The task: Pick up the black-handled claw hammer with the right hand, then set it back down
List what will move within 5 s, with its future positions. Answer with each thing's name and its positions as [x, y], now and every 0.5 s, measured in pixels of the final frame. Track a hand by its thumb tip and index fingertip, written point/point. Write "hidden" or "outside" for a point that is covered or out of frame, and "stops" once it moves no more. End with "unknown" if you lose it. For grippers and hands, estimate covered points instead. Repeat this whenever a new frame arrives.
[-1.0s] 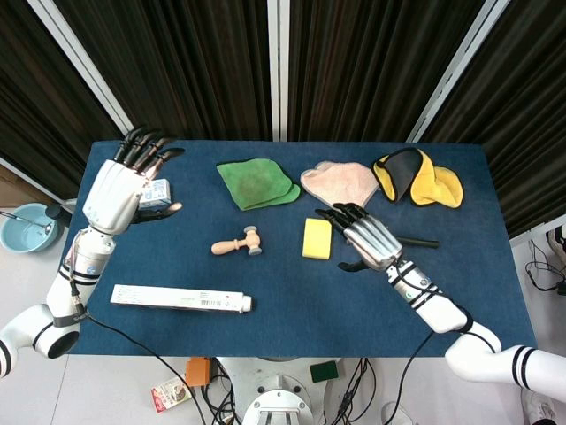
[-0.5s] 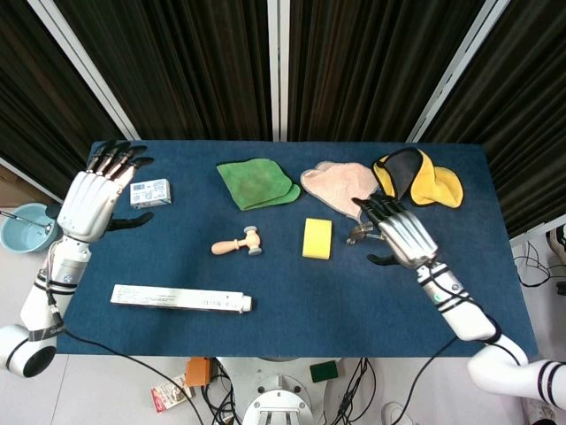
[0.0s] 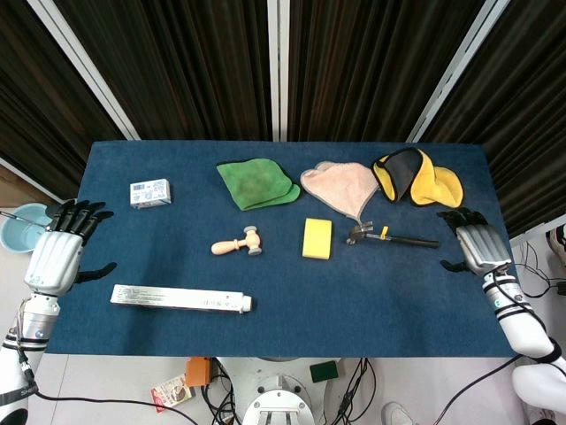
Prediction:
black-handled claw hammer: [392, 237] [392, 237] [392, 237] [392, 238] [394, 236] [395, 230] [392, 223] [384, 225] [368, 226] [362, 231] [367, 221]
left robot hand: [116, 265]/[113, 213] [125, 274]/[124, 222] [124, 273]/[122, 222] [122, 273]/[119, 222] [123, 273]/[120, 223] [124, 275]/[123, 225] [125, 276]/[124, 227] [123, 278]/[122, 228] stops
right robot hand: [440, 262]/[437, 213] [395, 255]/[388, 225] [382, 248]/[378, 231] [382, 243]/[378, 233] [382, 242]/[378, 233] [381, 238]/[376, 230] [376, 232]/[371, 225] [367, 231]/[361, 224] [351, 233]/[346, 225] [348, 238]/[341, 230] [350, 228]/[346, 219]

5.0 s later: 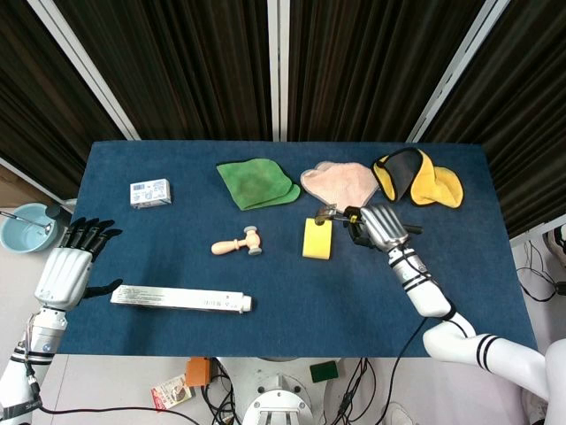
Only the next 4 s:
black-handled claw hammer: [367, 221] [359, 230] [361, 217] [363, 235] [374, 212] [391, 224] [389, 232] [387, 237] [387, 244]
right robot hand: [350, 228]/[346, 219] [344, 237]/[339, 229] [347, 224]/[343, 215] [348, 242]/[343, 234] [361, 218]/[357, 209] [374, 229]/[370, 221] [372, 237]/[367, 229] [374, 243]/[369, 221] [390, 249]/[384, 193]

